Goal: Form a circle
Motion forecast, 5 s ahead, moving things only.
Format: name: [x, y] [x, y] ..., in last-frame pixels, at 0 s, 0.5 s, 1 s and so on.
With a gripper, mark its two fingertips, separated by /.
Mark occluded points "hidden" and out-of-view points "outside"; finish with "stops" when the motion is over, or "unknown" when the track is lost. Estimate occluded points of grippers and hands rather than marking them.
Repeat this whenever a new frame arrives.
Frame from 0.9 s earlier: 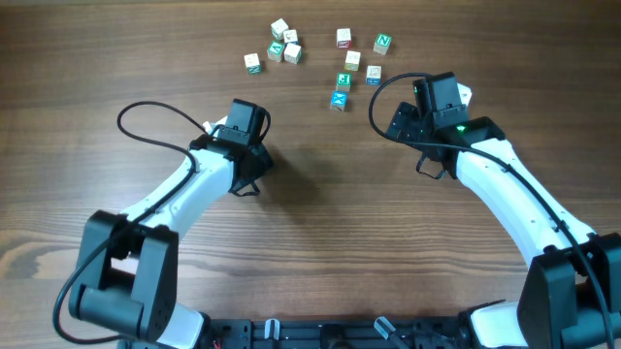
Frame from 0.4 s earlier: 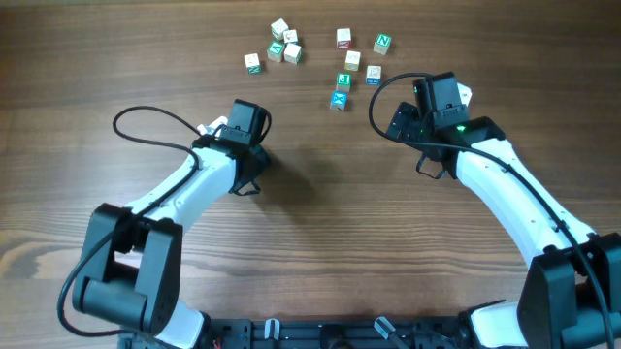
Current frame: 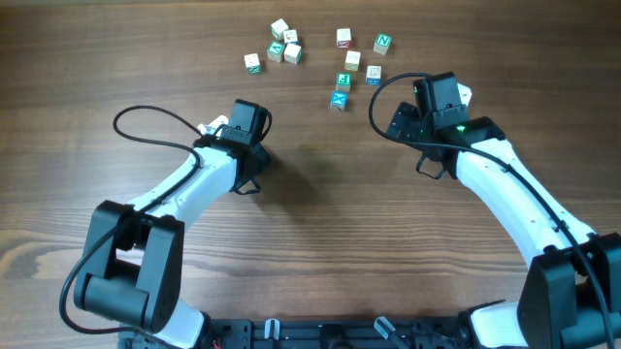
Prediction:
robot's left gripper: [247, 167]/[247, 166] [245, 164]/[245, 164] [246, 166]/[246, 166] [244, 164]/[244, 164] [243, 162]/[243, 162] [242, 161]/[242, 161] [242, 161]/[242, 161] [241, 161]/[242, 161] [245, 168]/[245, 168] [220, 131]/[220, 131] [175, 175]/[177, 173]

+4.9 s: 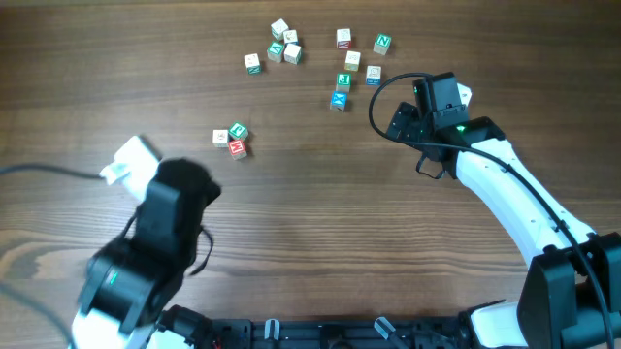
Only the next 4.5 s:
robot's left gripper: [189, 158]/[190, 157] [160, 217]/[165, 213] [145, 229]/[187, 190] [131, 199]/[180, 177] [144, 188]/[195, 175] [147, 189]/[198, 178] [134, 193]/[185, 177] stops
robot's right gripper: [400, 123]/[442, 141] [400, 122]/[442, 140] [400, 122]/[442, 140] [400, 122]/[442, 140] [400, 122]/[442, 140] [400, 122]/[442, 140] [400, 122]/[442, 140] [494, 90]/[539, 120] [471, 168]/[523, 167] [468, 173]/[514, 180]

